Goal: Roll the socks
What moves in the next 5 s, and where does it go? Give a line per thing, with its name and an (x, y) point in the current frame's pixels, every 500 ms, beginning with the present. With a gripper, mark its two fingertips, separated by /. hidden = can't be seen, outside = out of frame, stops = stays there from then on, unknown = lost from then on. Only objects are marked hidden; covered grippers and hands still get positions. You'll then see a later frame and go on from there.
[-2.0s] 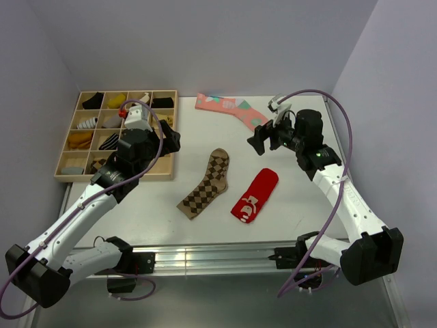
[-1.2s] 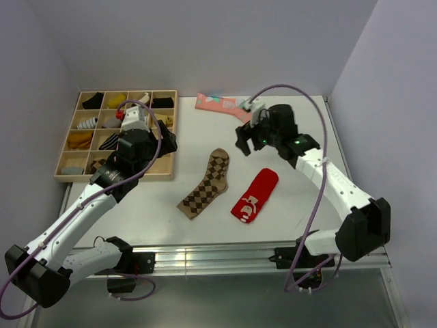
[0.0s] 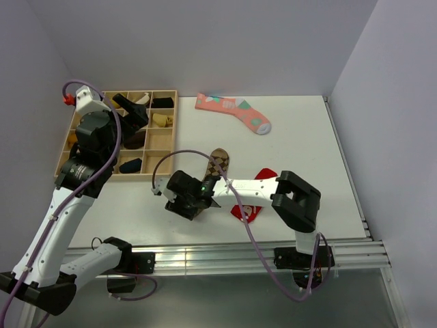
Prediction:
brown argyle sock: (208, 186) (208, 185) (212, 180) (213, 180) (213, 180) (213, 180) (216, 180) (220, 182) (222, 180) stops
robot's left gripper: (122, 119)/(142, 106) (125, 123)/(145, 111) (129, 131)/(150, 119) (128, 131)/(149, 119) (130, 131)/(151, 119) (133, 133)/(153, 122) (144, 150)/(159, 141) (178, 162)/(183, 161) (201, 176)/(205, 177) (214, 189)/(219, 192) (219, 194)/(223, 197)
robot's right gripper: (183, 216)/(186, 206) (182, 218)/(185, 209) (189, 214)/(193, 205) (191, 210)/(195, 200) (193, 212)/(197, 202) (195, 212)/(196, 209) (208, 209)/(209, 208) (217, 211)/(217, 210) (223, 205)/(223, 205) stops

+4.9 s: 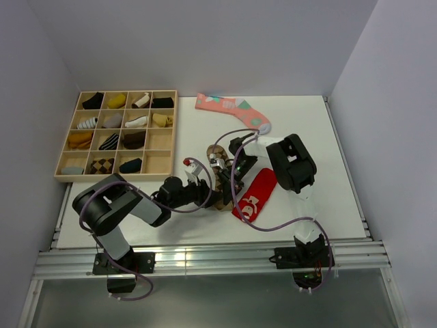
red patterned sock: (255, 195) (256, 195) (256, 195) (257, 195) (257, 195) (262, 195) (268, 189) stops
robot's left gripper: (218, 194)/(223, 196) (219, 196)/(224, 199) (219, 198)/(224, 201) (224, 202)/(224, 202) (223, 201)/(223, 201) (221, 200)/(221, 200) (221, 201)/(221, 201) (225, 202)/(225, 202) (229, 204)/(229, 204) stops
robot's right gripper: (225, 204)/(225, 204) (227, 202)/(227, 202) (227, 202)/(227, 202) (229, 201)/(229, 201) (233, 189)/(235, 186) (251, 197)/(253, 195) (259, 184)/(262, 181) (250, 181)/(251, 176) (237, 212)/(236, 204) (233, 212)/(232, 205) (234, 209)/(233, 204)

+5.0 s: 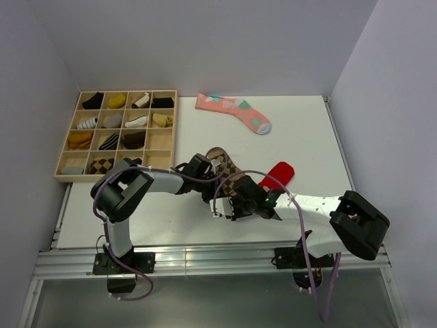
robot's left gripper: (228, 204)/(228, 204) (221, 207)/(223, 206) (205, 205)/(209, 203) (205, 193)/(211, 192) (219, 194)/(225, 196) (226, 201)/(230, 204) (226, 202)/(230, 204) (230, 201)/(230, 201) (232, 199)/(232, 199) (232, 199)/(232, 199) (226, 197)/(226, 197)
robot's right gripper: (234, 209)/(233, 204) (233, 208)/(233, 207) (228, 203)/(228, 202) (229, 206)/(229, 205) (231, 208)/(231, 207) (232, 206)/(232, 206) (232, 206)/(233, 206) (233, 206)/(234, 206) (233, 198)/(236, 194) (245, 188)/(249, 184) (257, 190)/(261, 186)

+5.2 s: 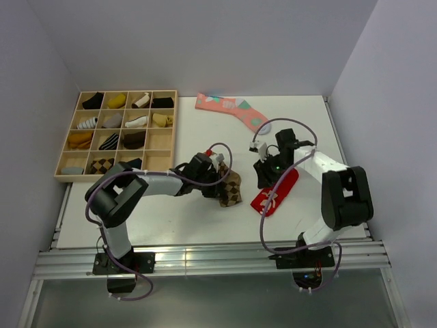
robot's left gripper: (227, 198)/(227, 198) (231, 201)/(231, 201) (231, 202)/(231, 202) (232, 203)/(232, 203) (230, 203)/(231, 202) (226, 201)/(228, 201) (225, 201)/(226, 200) (222, 201)/(225, 200) (218, 193)/(224, 195) (231, 195)/(237, 200) (233, 198)/(238, 202)
robot's right gripper: (259, 187)/(263, 181) (248, 201)/(248, 191) (239, 212)/(238, 200) (236, 211)/(235, 201) (236, 208)/(235, 206) (236, 206)/(236, 204) (237, 204)/(238, 203) (240, 203)/(241, 202) stops

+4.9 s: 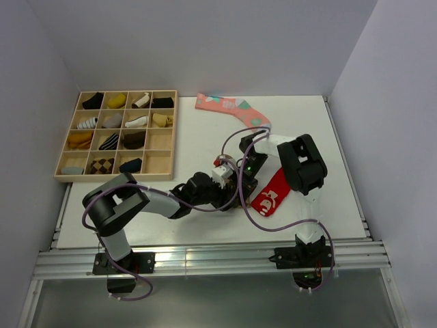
robot's left gripper: (233, 198)/(238, 202) (237, 200)/(238, 201) (238, 199)/(238, 199) (241, 201)/(241, 201) (237, 202)/(238, 202) (238, 203)/(238, 203) (238, 204)/(238, 204) (237, 204)/(239, 204) (227, 202)/(231, 200) (218, 194)/(224, 193) (227, 189)/(236, 194)
robot's right gripper: (241, 204)/(242, 203) (242, 203)/(243, 203) (245, 187)/(250, 182) (258, 183)/(263, 178) (260, 187)/(264, 179) (252, 210)/(252, 197) (245, 213)/(244, 199) (243, 207)/(242, 203) (241, 205)/(241, 202) stops

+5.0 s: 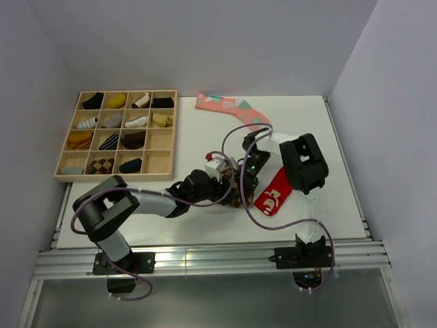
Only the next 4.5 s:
brown argyle sock: (237, 185) (237, 186) (237, 187) (237, 187) (236, 187) (236, 189) (236, 190) (236, 191) (235, 193) (234, 194)
robot's left gripper: (228, 190)/(237, 194) (234, 194)/(241, 199) (234, 198)/(238, 200) (238, 198)/(238, 198) (234, 197)/(234, 197) (234, 198)/(234, 198) (235, 201)/(235, 201) (233, 203)/(233, 203) (227, 203)/(229, 202) (215, 193)/(218, 192)
robot's right gripper: (242, 202)/(242, 201) (242, 203)/(243, 202) (243, 202)/(243, 201) (244, 201)/(247, 198) (251, 186)/(255, 180) (254, 198)/(256, 187) (246, 210)/(245, 198) (244, 211)/(242, 202) (239, 209)/(238, 206) (236, 210)/(236, 208)

